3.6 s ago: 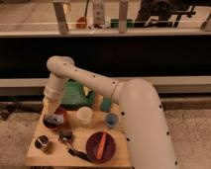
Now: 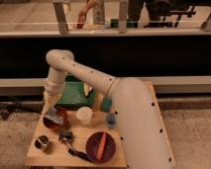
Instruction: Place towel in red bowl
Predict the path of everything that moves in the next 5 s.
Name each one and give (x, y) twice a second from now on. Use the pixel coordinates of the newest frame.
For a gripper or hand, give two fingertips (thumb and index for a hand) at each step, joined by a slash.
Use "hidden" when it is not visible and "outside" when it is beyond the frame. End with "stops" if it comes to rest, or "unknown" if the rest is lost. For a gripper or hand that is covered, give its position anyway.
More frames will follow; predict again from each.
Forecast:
human hand: (83, 19)/(79, 18) (83, 21)/(79, 20) (83, 22)/(78, 21) (85, 24)/(80, 23) (95, 27)/(91, 27) (91, 27)/(87, 27) (102, 27)/(99, 28) (103, 28)/(100, 29) (98, 28)/(93, 28) (96, 28)/(90, 28) (99, 27)/(95, 27)
robot's right gripper: (51, 106)/(48, 107) (55, 105)/(46, 108) (61, 103)/(40, 109) (60, 103)/(39, 109) stops

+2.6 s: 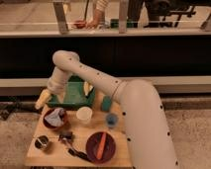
human hand: (90, 27)/(86, 27) (104, 28)/(101, 28) (102, 28)/(98, 28) (97, 28)/(92, 28) (95, 28)/(90, 28) (99, 25)/(95, 25) (101, 20)/(97, 19) outside outside outside outside

